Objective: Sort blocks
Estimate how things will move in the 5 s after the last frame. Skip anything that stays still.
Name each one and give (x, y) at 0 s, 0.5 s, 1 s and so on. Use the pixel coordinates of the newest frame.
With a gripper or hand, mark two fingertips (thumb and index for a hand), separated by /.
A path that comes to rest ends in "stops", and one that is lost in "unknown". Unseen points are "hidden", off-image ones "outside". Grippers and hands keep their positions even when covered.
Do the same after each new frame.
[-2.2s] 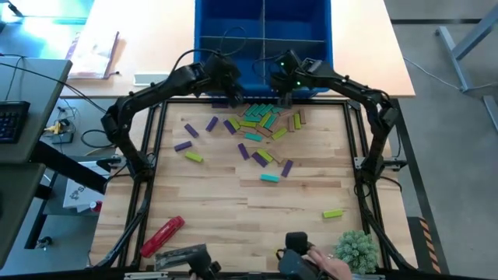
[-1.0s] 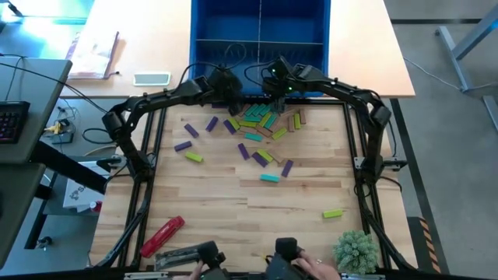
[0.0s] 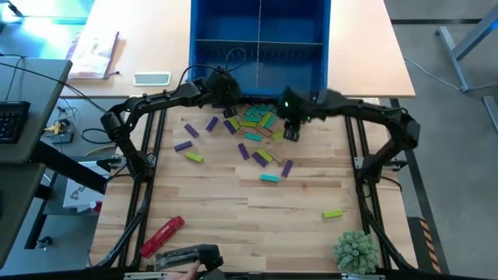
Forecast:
plain wooden block: (264, 131) hidden hidden hidden hidden hidden hidden (296, 98) (297, 95) (294, 88) (290, 75)
teal block: (253, 137) (254, 138) (255, 142) (257, 155) stops
purple block: (260, 159) (260, 159) (259, 161) (256, 168) stops
robot's right gripper: (285, 124)/(287, 116) (259, 137)/(263, 132) (259, 147)/(262, 141) (262, 152)/(264, 145) (269, 151)/(269, 144) (270, 153)/(271, 147) (272, 149)/(274, 145) (289, 113)/(293, 111) (297, 101)/(300, 99) (294, 97)/(298, 95) (283, 81)/(287, 78)

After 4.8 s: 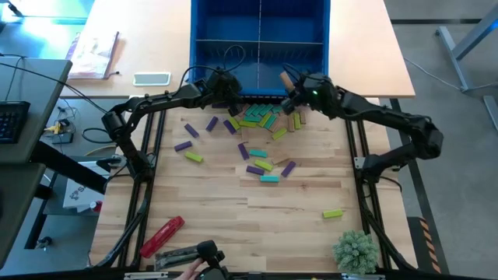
plain wooden block: (287, 82) (293, 65) (293, 78) (293, 86) (293, 86) (293, 85) (293, 85) (293, 85) (293, 86) hidden hidden
hand on the right: outside (305, 272)/(331, 261) outside outside outside outside outside outside outside (326, 253)/(337, 249) (331, 277)/(342, 271)
robot's right gripper: (286, 88)/(289, 85) (290, 72)/(297, 70) (283, 91)/(294, 85) (279, 135)/(292, 131) (272, 146)/(283, 144) (270, 153)/(275, 142) (280, 166)/(279, 154) (280, 161)/(280, 156) (279, 102)/(280, 97) (293, 73)/(299, 68) (289, 97)/(296, 88)

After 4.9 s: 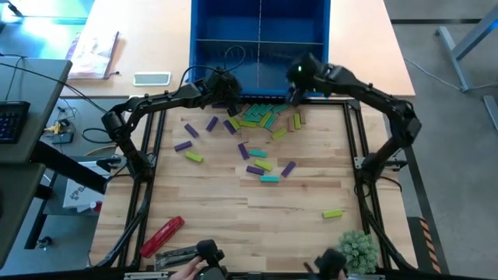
plain wooden block: (291, 124) hidden hidden hidden hidden hidden hidden hidden hidden (274, 76) hidden
plain wooden block: (302, 117) (302, 117) hidden hidden (312, 116) (317, 115) stops
lime green block: (297, 121) hidden hidden hidden hidden hidden hidden hidden hidden (296, 135) (296, 135)
robot's right gripper: (290, 89)/(297, 80) (287, 131)/(296, 127) (290, 125)/(300, 125) (303, 136)/(313, 135) (288, 139)/(297, 136) (287, 147)/(294, 140) (287, 150)/(294, 144) (288, 150)/(292, 147) (283, 141)/(286, 138) (271, 94)/(274, 91) (283, 83)/(295, 76)

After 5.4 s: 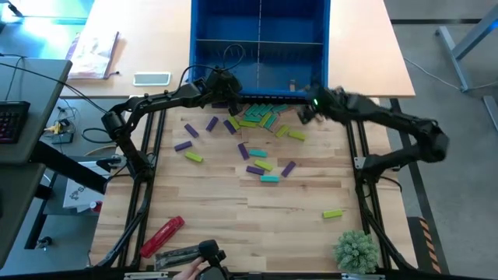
robot's right gripper: (305, 107)/(318, 99) (307, 140)/(320, 138) (315, 128)/(328, 127) (318, 122)/(331, 123) (308, 117)/(321, 118) (305, 108)/(315, 110) (299, 108)/(306, 110) (301, 119)/(302, 119) (307, 133)/(308, 132) (320, 139)/(328, 141) (323, 140)/(330, 145)

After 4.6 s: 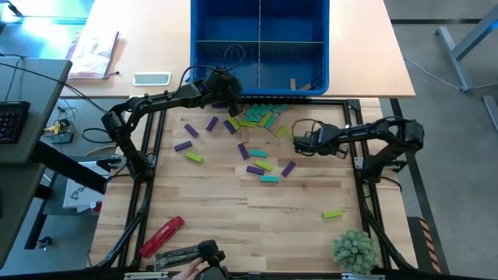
plain wooden block: hidden hidden hidden hidden hidden hidden (293, 68) (290, 76) (275, 84) stops
robot's right gripper: (322, 142)/(331, 145) (322, 140)/(329, 144) (318, 132)/(325, 137) (320, 134)/(327, 139) (320, 136)/(326, 139) (300, 118)/(304, 118) (289, 73)/(293, 72) (291, 72)/(300, 71) (300, 97)/(311, 96) (284, 127)/(293, 128) (267, 128)/(275, 127)

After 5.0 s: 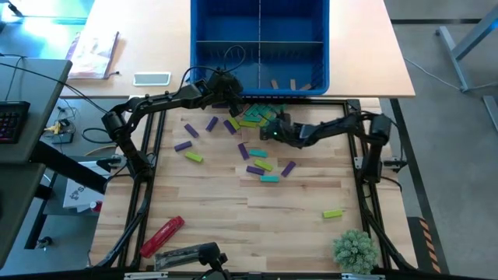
robot's right gripper: (267, 128)/(275, 127) (272, 123)/(272, 123) (282, 134)/(282, 134) (277, 137)/(283, 137) (281, 140)/(291, 140) (283, 140)/(294, 140) (281, 137)/(291, 138) (283, 139)/(287, 139) (272, 105)/(276, 104) (287, 66)/(293, 64) (281, 69)/(292, 63)

